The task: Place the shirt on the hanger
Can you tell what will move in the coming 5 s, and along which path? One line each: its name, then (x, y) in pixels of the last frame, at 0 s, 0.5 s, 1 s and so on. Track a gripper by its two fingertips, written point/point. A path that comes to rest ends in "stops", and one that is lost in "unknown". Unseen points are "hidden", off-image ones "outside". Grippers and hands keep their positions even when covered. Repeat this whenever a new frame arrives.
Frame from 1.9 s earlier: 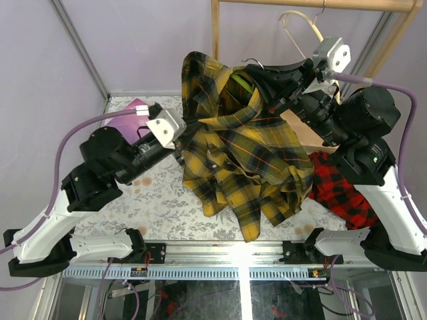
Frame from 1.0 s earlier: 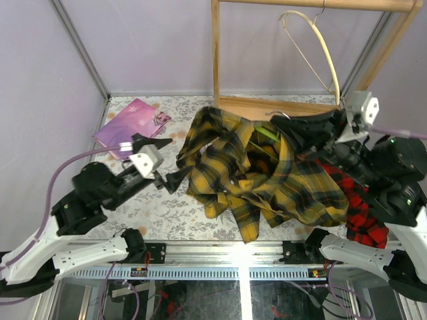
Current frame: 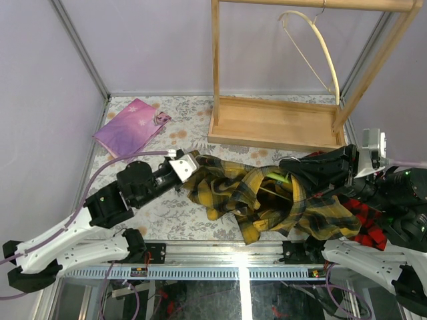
yellow plaid shirt: (268, 198) (267, 199) (266, 201) (266, 202) (260, 201) (246, 199) (237, 199) (237, 199) (243, 172) (243, 140) (252, 142)
green hanger: (276, 184) (277, 188) (264, 191) (258, 194) (246, 190) (222, 187) (209, 188) (211, 193) (228, 136) (240, 85) (252, 83)
robot's left gripper: (200, 161)/(200, 161) (177, 147)/(193, 168) (203, 159)/(209, 189) (226, 182)/(225, 200) (218, 186)/(218, 189) (186, 184)/(186, 186) (175, 188)/(176, 191) (178, 190)/(178, 192) (175, 159)/(187, 190) (167, 147)/(187, 176) (168, 147)/(191, 170)
robot's right gripper: (279, 160)/(279, 160) (284, 165)/(284, 165) (260, 170)/(260, 170) (252, 174)/(252, 174) (253, 183)/(253, 174) (259, 198)/(261, 176) (247, 195)/(250, 174) (240, 194)/(239, 193) (255, 163)/(256, 160) (287, 87)/(290, 84) (273, 105)/(276, 103)

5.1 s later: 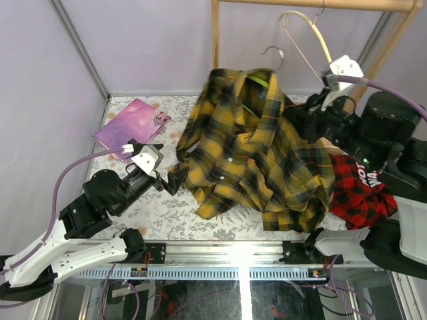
yellow plaid shirt: (257, 152) (312, 143) (273, 163) (265, 143) (262, 132) (260, 126) (259, 124) stops
green hanger: (256, 92) (348, 81) (256, 103) (257, 71) (258, 52) (258, 40) stops
robot's left gripper: (167, 146)/(191, 167) (169, 142)/(195, 158) (158, 133)/(184, 138) (164, 150)/(188, 151) (154, 165)/(178, 160) (151, 168)/(176, 166) stops
robot's right gripper: (286, 110)/(289, 108) (365, 108)/(369, 108) (273, 113)/(275, 112) (266, 82)/(269, 81) (269, 58)/(272, 57) (269, 50)/(271, 49) (271, 42)/(274, 41) (267, 59)/(285, 55) (281, 104)/(307, 101) (275, 161)/(297, 163) (273, 186)/(291, 192)

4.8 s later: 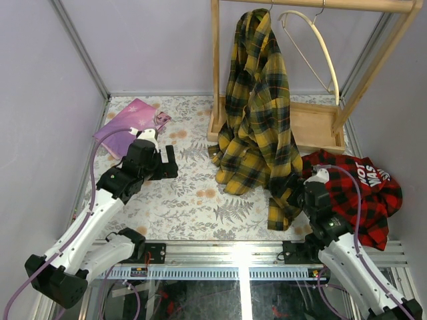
yellow plaid shirt: (259, 123) (257, 120) (255, 113) (250, 97) (251, 87) (252, 79) (254, 81) (254, 81) (254, 81) (254, 81) (254, 78)
green hanger: (260, 38) (260, 38) (260, 38) (260, 37) (256, 35) (252, 34) stops
robot's left gripper: (152, 168)/(176, 166) (152, 169)/(177, 167) (153, 169)/(177, 167) (153, 169)/(177, 167) (153, 169)/(177, 167) (152, 169)/(177, 167) (151, 168)/(176, 167) (154, 165)/(178, 163) (144, 164)/(169, 162) stops
robot's right gripper: (274, 185)/(292, 192) (259, 183)/(277, 187) (246, 165)/(258, 169) (240, 127)/(244, 129) (244, 81)/(250, 84) (250, 111)/(262, 115) (269, 133)/(285, 139) (252, 166)/(270, 169) (231, 155)/(248, 159) (226, 145)/(239, 148) (234, 132)/(234, 132)

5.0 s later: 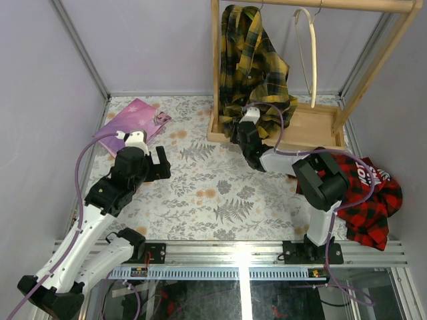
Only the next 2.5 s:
robot's left gripper: (144, 166)/(169, 164) (144, 166)/(169, 164) (144, 166)/(169, 164) (143, 165)/(169, 163) (140, 156)/(166, 151) (128, 150)/(155, 145)
robot's right gripper: (235, 129)/(235, 129) (245, 117)/(245, 117) (245, 124)/(263, 120) (242, 156)/(264, 151) (262, 168)/(286, 167) (315, 135)/(343, 135)

